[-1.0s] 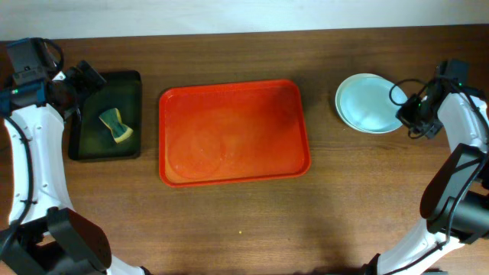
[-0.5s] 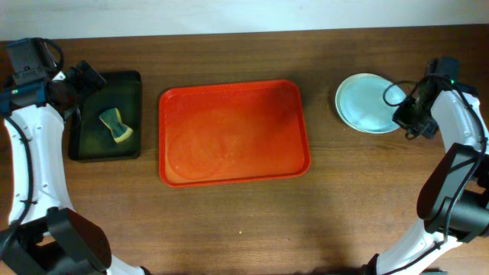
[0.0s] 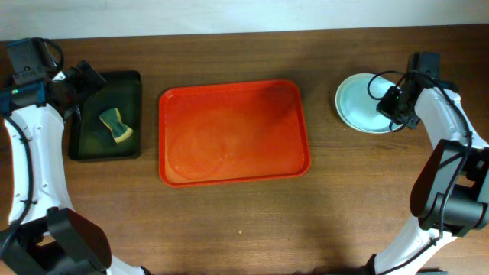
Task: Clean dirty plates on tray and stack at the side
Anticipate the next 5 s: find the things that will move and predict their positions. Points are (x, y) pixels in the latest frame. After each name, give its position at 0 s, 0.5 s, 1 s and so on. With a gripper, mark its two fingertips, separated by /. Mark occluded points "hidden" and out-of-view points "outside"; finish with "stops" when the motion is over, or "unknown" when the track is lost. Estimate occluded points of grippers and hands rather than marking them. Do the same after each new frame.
robot's left gripper: (68, 106)/(98, 78) (68, 106)/(98, 78) (68, 106)/(98, 78) (69, 106)/(98, 78) (69, 106)/(98, 78) (69, 106)/(98, 78) (69, 106)/(98, 78) (69, 106)/(98, 78) (69, 106)/(98, 78) (64, 115)/(95, 87) (88, 186)/(142, 185)
robot's right gripper: (391, 115)/(391, 115) (405, 121)/(405, 121) (412, 113)/(412, 113) (331, 186)/(369, 188) (324, 198)/(360, 184) (317, 179)/(353, 160) (343, 167)/(382, 163) (346, 167)/(386, 163) stops

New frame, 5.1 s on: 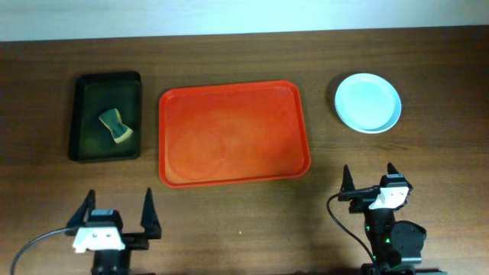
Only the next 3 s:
robot's left gripper: (95, 188)/(147, 187) (121, 173)/(164, 173) (117, 176)/(159, 173) stops

